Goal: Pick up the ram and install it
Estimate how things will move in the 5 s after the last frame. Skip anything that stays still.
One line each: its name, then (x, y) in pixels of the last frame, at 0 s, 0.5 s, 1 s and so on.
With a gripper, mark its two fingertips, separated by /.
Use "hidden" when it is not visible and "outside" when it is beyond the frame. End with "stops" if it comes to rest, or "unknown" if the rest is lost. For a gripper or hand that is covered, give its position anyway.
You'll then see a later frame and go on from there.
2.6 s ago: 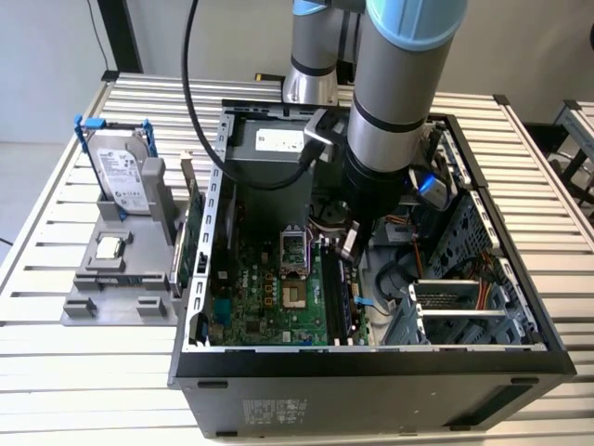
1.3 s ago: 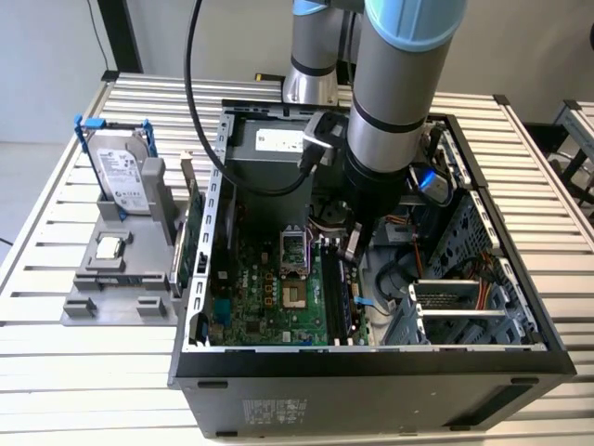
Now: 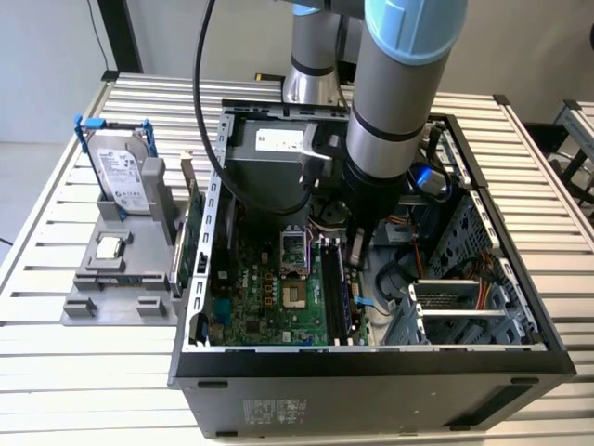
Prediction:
robot gripper: (351, 271)/(352, 266) (352, 273)/(352, 268) (352, 276)/(352, 269) (353, 277)/(353, 271) (353, 278)/(353, 272) (353, 279)/(353, 273) (353, 280)/(353, 274) (352, 283)/(352, 277) stops

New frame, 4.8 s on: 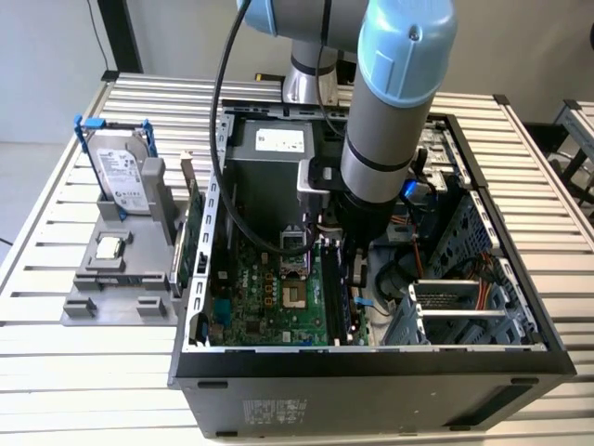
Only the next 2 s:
robot gripper: (350, 291)/(350, 284) (353, 280)/(353, 273) (356, 269)/(356, 263) (359, 258)/(359, 252) (362, 247)/(361, 241)

